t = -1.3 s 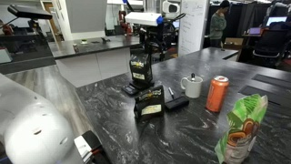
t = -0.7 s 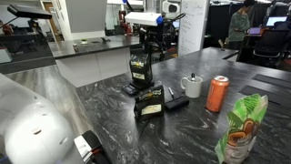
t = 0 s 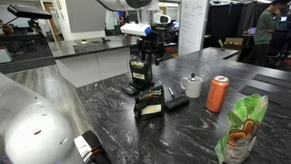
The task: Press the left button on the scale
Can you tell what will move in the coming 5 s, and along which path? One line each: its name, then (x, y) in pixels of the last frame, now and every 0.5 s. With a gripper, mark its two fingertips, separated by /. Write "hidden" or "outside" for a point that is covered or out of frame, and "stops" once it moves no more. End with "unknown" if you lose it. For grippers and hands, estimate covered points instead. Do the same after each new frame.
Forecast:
gripper: (158, 65)/(145, 61) (150, 74)/(139, 69) (149, 74)/(137, 69) (141, 76)/(133, 74) (139, 76)/(136, 75) (138, 78)/(138, 78) (131, 81)/(131, 81) (128, 86)/(128, 86) (127, 87)/(127, 87) (124, 85)/(124, 85) (124, 86)/(124, 86)

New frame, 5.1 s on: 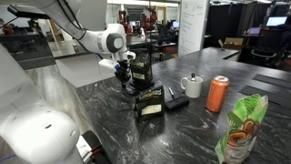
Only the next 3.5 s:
gripper: (124, 87)/(124, 87) (124, 87)/(124, 87) (125, 86)/(125, 86) (125, 86)/(125, 86) (124, 84)/(124, 84) (124, 78)/(124, 78) (125, 73)/(124, 73) (127, 71)/(122, 70)

